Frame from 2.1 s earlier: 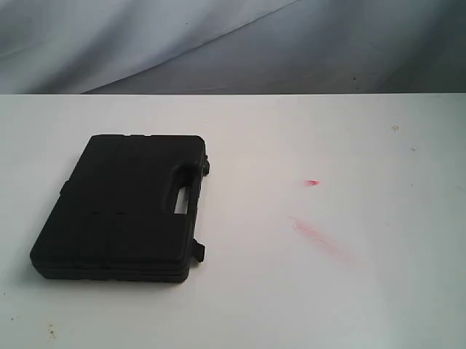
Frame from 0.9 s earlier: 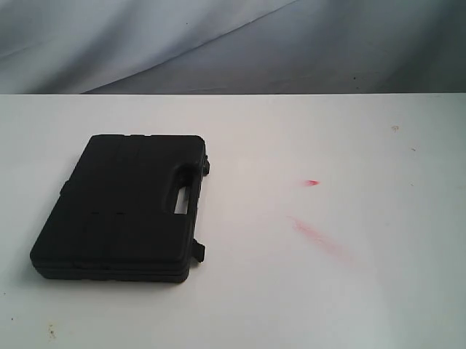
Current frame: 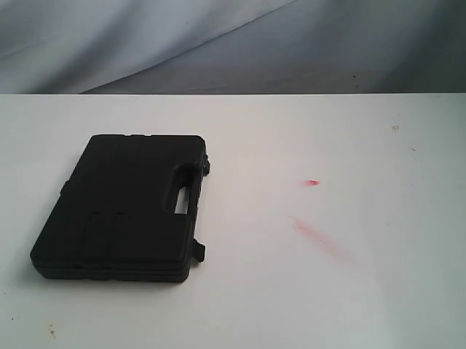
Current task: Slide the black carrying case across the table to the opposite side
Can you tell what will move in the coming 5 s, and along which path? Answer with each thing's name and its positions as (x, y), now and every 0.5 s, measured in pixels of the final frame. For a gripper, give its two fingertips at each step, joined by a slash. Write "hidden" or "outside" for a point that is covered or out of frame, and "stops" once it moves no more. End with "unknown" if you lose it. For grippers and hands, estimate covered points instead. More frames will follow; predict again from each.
black carrying case: (124, 204) (124, 204) (124, 204) (124, 204) (124, 204) (124, 204) (124, 204) (126, 203) (130, 200) (150, 196) (179, 191)
robot's left gripper: outside (120, 173)/(120, 173) (170, 158)/(170, 158) (196, 166)/(197, 166) (194, 169)/(215, 171) (191, 179)/(212, 181) (191, 195)/(211, 198) (195, 202)/(206, 204) (196, 202)/(206, 203) (228, 195)/(237, 195) (251, 191)/(259, 190)

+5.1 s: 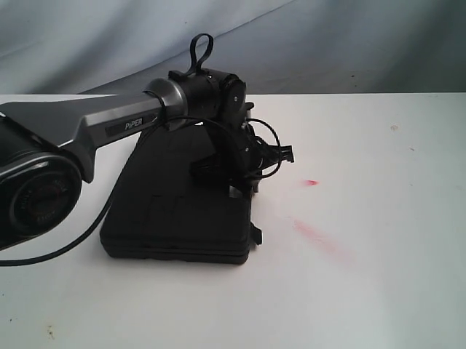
black carrying case: (185, 190) (197, 192) (212, 192) (218, 191) (216, 191) (209, 191) (205, 191) stops
robot's left gripper: (252, 191)/(260, 190) (259, 192)/(268, 191) (282, 194)/(291, 193) (284, 195)/(293, 194) (281, 195)/(316, 189) (267, 182)/(303, 180) (251, 159)/(287, 162) (293, 117)/(296, 117) (272, 147)/(272, 147) (113, 160)/(113, 160) outside

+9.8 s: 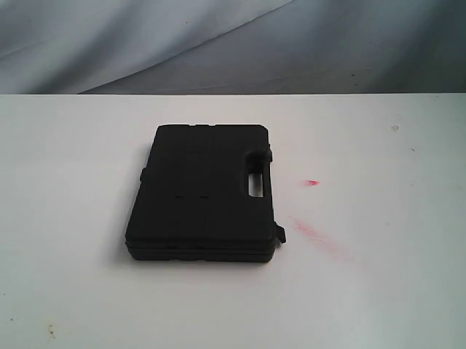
robot's right gripper: outside outside (441, 86)/(441, 86) (365, 98)/(365, 98) (337, 92)/(337, 92) (303, 104)/(303, 104) (287, 132)/(287, 132) (267, 148)/(267, 148) (256, 156)/(268, 156) (251, 169)/(271, 168) (251, 186)/(270, 184)

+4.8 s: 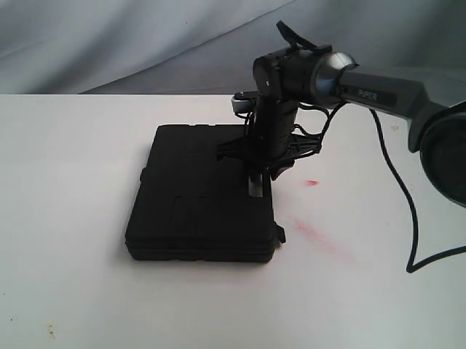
black carrying case: (205, 190) (204, 191) (205, 193) (220, 194) (254, 194) (281, 191) (304, 189) (325, 186) (338, 185) (341, 184) (343, 184)
robot's right gripper: (250, 178)/(271, 177) (255, 186)/(266, 185) (254, 185)/(263, 184) (267, 183)/(275, 183) (300, 185)/(309, 185) (327, 185)/(336, 185) (347, 182)/(356, 182) (370, 182)/(379, 183) (386, 182)/(395, 182) (387, 182)/(397, 182) (385, 181)/(407, 182)

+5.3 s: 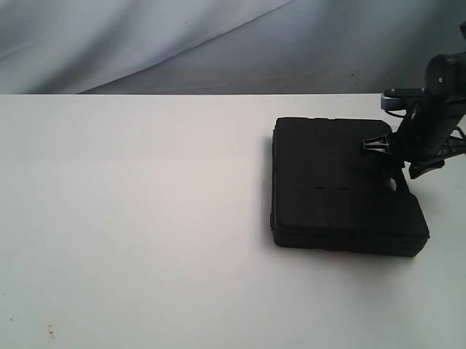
robot's right gripper: (387, 175)/(411, 175) (393, 149)/(419, 149) (415, 148)/(444, 149) (448, 161)/outside outside outside outside outside outside outside outside

